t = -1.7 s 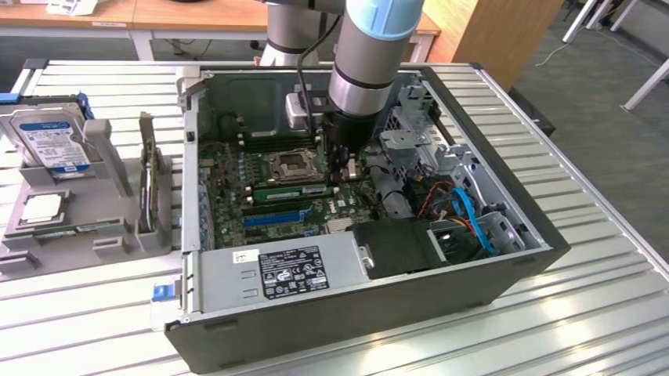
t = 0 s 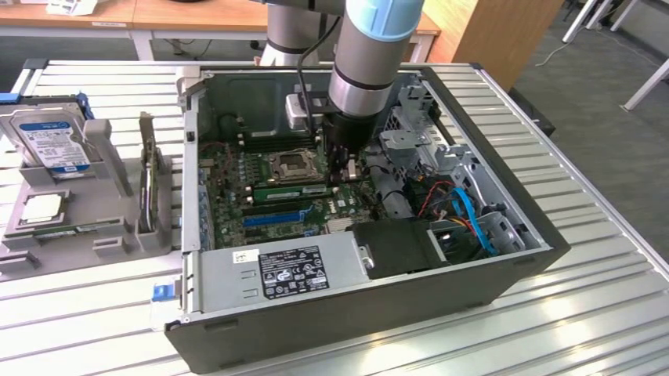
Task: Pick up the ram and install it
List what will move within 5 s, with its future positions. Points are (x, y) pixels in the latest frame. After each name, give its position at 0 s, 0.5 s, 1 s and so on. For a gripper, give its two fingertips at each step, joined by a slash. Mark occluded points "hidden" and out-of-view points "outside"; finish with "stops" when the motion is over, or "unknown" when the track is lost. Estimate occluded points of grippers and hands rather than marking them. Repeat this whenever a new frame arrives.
black robot gripper: (334, 186)/(333, 183) (335, 184)/(334, 181) (335, 183)/(334, 180) (335, 181)/(334, 178) (336, 179)/(335, 176) (337, 178)/(336, 174) (337, 178)/(336, 174) (333, 178)/(332, 175) (328, 178)/(327, 175) (322, 178)/(321, 175) (316, 179)/(315, 176)

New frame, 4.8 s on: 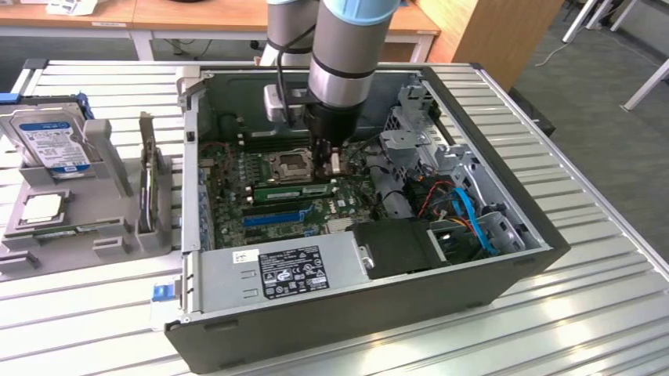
black robot gripper: (319, 179)/(318, 175) (313, 179)/(312, 176) (307, 180)/(306, 177) (301, 181)/(300, 178) (295, 181)/(294, 178) (290, 181)/(289, 178) (286, 182)/(285, 179) stops

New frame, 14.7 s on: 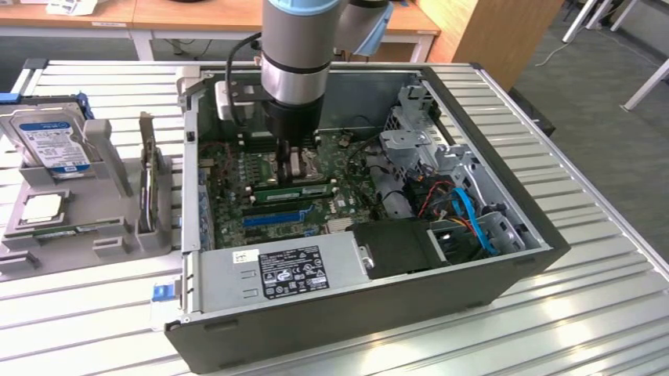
black robot gripper: (284, 181)/(283, 178) (285, 177)/(284, 174) (285, 173)/(284, 170) (285, 170)/(284, 167) (286, 167)/(285, 163) (286, 163)/(285, 160) (286, 159)/(285, 156) (286, 157)/(285, 154) (286, 157)/(285, 154) (292, 156)/(291, 153) (300, 155)/(299, 152)

